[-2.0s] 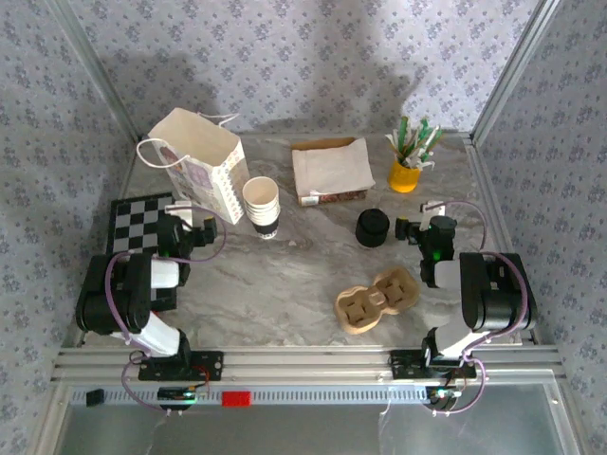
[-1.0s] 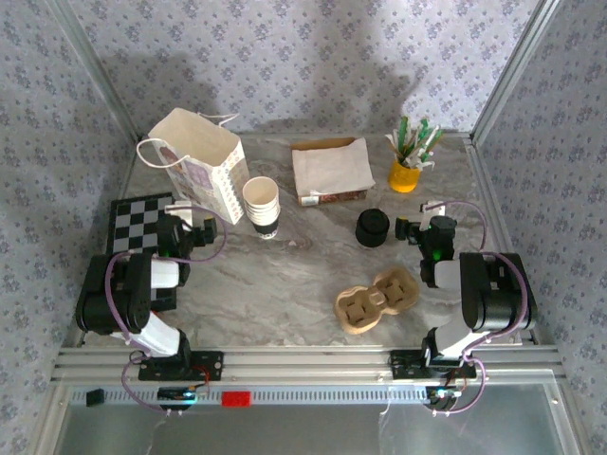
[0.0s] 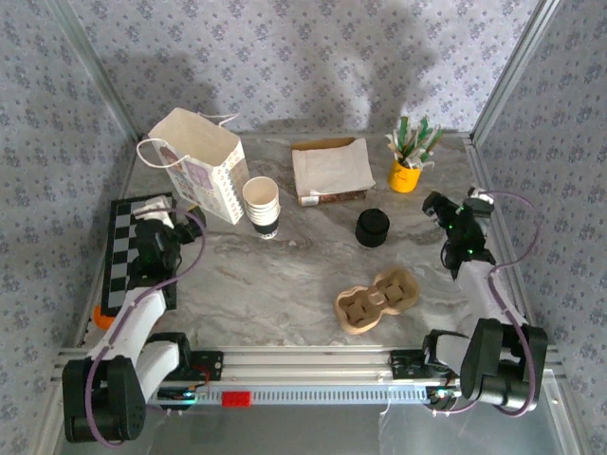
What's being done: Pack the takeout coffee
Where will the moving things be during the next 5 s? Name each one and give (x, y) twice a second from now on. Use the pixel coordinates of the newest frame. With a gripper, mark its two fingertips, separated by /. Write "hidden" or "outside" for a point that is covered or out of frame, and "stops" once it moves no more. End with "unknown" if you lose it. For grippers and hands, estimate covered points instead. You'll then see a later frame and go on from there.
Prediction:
stack of paper cups: (263, 209) (263, 209) (263, 209) (263, 209) (263, 209) (266, 207) (276, 203) (285, 200) stops
black and white paper cup: (261, 196) (261, 196) (261, 196) (261, 196) (261, 196) (263, 195) (273, 191) (282, 185) (289, 180) (323, 178) (351, 214)
robot's left gripper: (160, 219)/(192, 208) (168, 241)/(194, 222) (186, 246)/(213, 231) (191, 244)/(220, 230) (190, 244)/(219, 230) (192, 246)/(220, 231) (194, 246)/(222, 232) (195, 245)/(223, 231) (196, 245)/(225, 231) (202, 243)/(231, 231) (223, 247)/(252, 239)
robot's right gripper: (435, 197)/(463, 215) (405, 204)/(432, 222) (332, 200)/(363, 203) (281, 184)/(304, 183) (270, 190)/(283, 187) (275, 189)/(277, 189) (288, 182)/(288, 182) (298, 177)/(298, 177) (300, 168)/(300, 168) (327, 153)/(328, 153) (378, 211)/(378, 211)

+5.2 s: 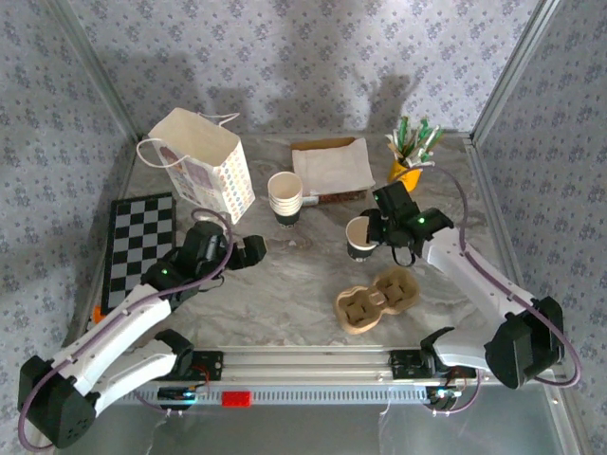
stack of black lids: (372, 228) (372, 228) (372, 228) (372, 228) (373, 228) (385, 230) (402, 234) stops
black cup lid: (374, 222) (374, 222) (374, 222) (374, 222) (374, 222) (387, 224) (405, 227) (404, 228) (403, 228) (404, 224) (407, 213)
robot's left gripper: (229, 249)/(259, 242) (235, 249)/(265, 243) (236, 246)/(267, 240) (238, 236)/(269, 230) (242, 234)/(274, 228) (245, 232)/(276, 227) (252, 231)/(283, 226) stops
robot's right gripper: (378, 231)/(379, 231) (381, 241)/(383, 241) (376, 233)/(393, 237) (365, 213)/(394, 218) (360, 214)/(390, 220) (379, 217)/(404, 224) (394, 214)/(423, 226) (393, 220)/(420, 233) (392, 224)/(417, 236) (393, 224)/(416, 236) (399, 216)/(423, 228)

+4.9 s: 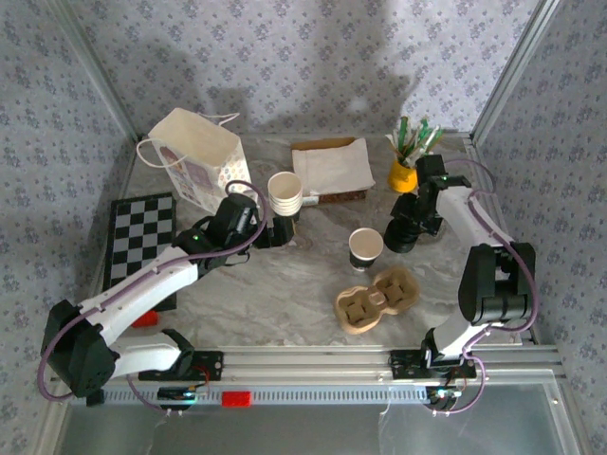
black cup lid: (408, 214) (402, 210) (386, 223) (369, 235) (365, 240) stops
robot's left gripper: (256, 230)/(287, 226) (269, 233)/(300, 230) (277, 235)/(309, 231) (276, 234)/(308, 231) (276, 235)/(308, 231) (277, 236)/(309, 233) (301, 235)/(324, 231) (341, 242)/(358, 239) (345, 244)/(360, 241) (346, 245)/(358, 243) (346, 247)/(358, 246)
robot's right gripper: (399, 217)/(422, 228) (392, 213)/(418, 222) (361, 235)/(389, 236) (354, 242)/(382, 240) (353, 244)/(381, 242) (350, 245)/(382, 243) (368, 234)/(397, 238) (372, 244)/(391, 250) (372, 246)/(388, 251) (371, 247)/(385, 251) (371, 249)/(382, 253)

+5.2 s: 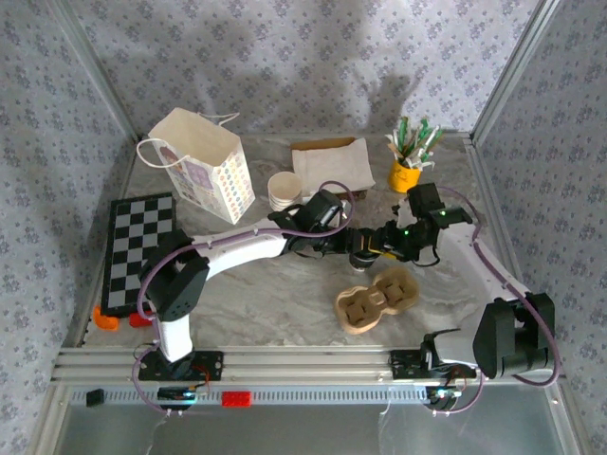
robot's left gripper: (346, 246)/(358, 245) (346, 244)/(358, 244) (345, 244)/(358, 243) (346, 244)/(358, 244) (345, 244)/(358, 243) (345, 243)/(358, 243) (345, 242)/(358, 242) (346, 241)/(359, 241) (348, 240)/(360, 240) (347, 236)/(360, 236) (345, 232)/(358, 233)
robot's right gripper: (372, 249)/(382, 254) (376, 246)/(389, 253) (379, 246)/(389, 251) (378, 246)/(388, 250) (378, 246)/(387, 249) (378, 249)/(385, 252) (377, 248)/(387, 252) (380, 234)/(388, 238) (380, 233)/(386, 236) (382, 235)/(388, 239) (377, 227)/(387, 232)

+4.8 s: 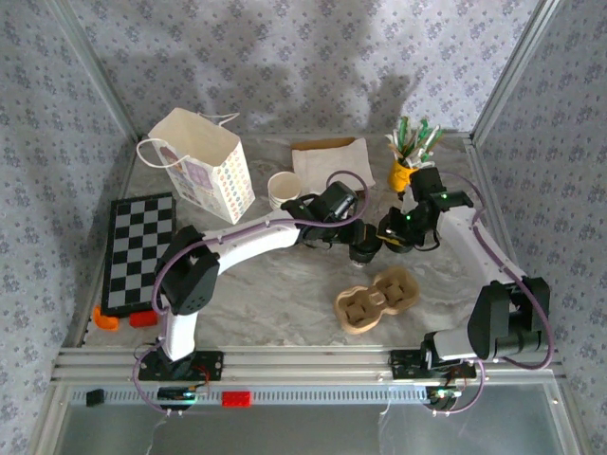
robot's right gripper: (380, 235)/(387, 239) (372, 220)/(382, 224) (371, 224)/(379, 228) (371, 226)/(377, 229) (370, 226)/(377, 229) (368, 233)/(379, 238) (371, 246)/(381, 250) (370, 249)/(380, 252) (371, 247)/(381, 251) (376, 230)/(387, 236) (374, 229)/(383, 233)

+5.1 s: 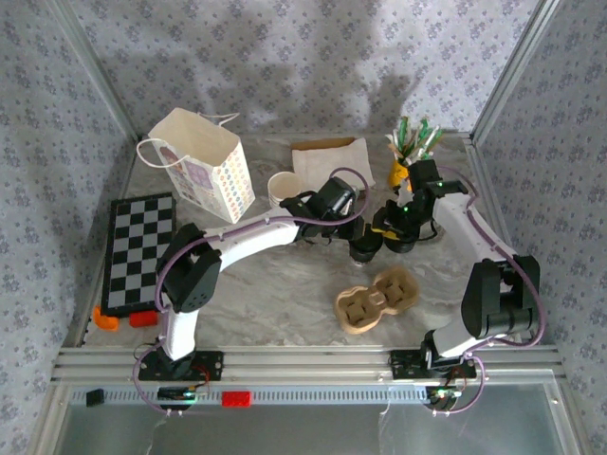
patterned white paper bag: (201, 166) (201, 166) (201, 166) (201, 166) (201, 166) (205, 165) (205, 182) (210, 221) (222, 243) stops
robot's left gripper: (349, 227)/(359, 228) (340, 208)/(354, 209) (285, 181)/(304, 184) (225, 152)/(248, 152) (231, 140)/(250, 142) (233, 149)/(236, 150) (234, 160)/(234, 160) (233, 210)/(233, 210) (256, 252)/(256, 253) (224, 218)/(248, 230) (151, 217)/(183, 210)
robot's right gripper: (374, 229)/(383, 234) (371, 214)/(386, 219) (341, 219)/(364, 219) (320, 215)/(347, 212) (322, 211)/(350, 209) (326, 209)/(354, 208) (331, 210)/(363, 209) (335, 213)/(367, 212) (340, 218)/(372, 217) (338, 223)/(371, 221) (327, 231)/(359, 225)

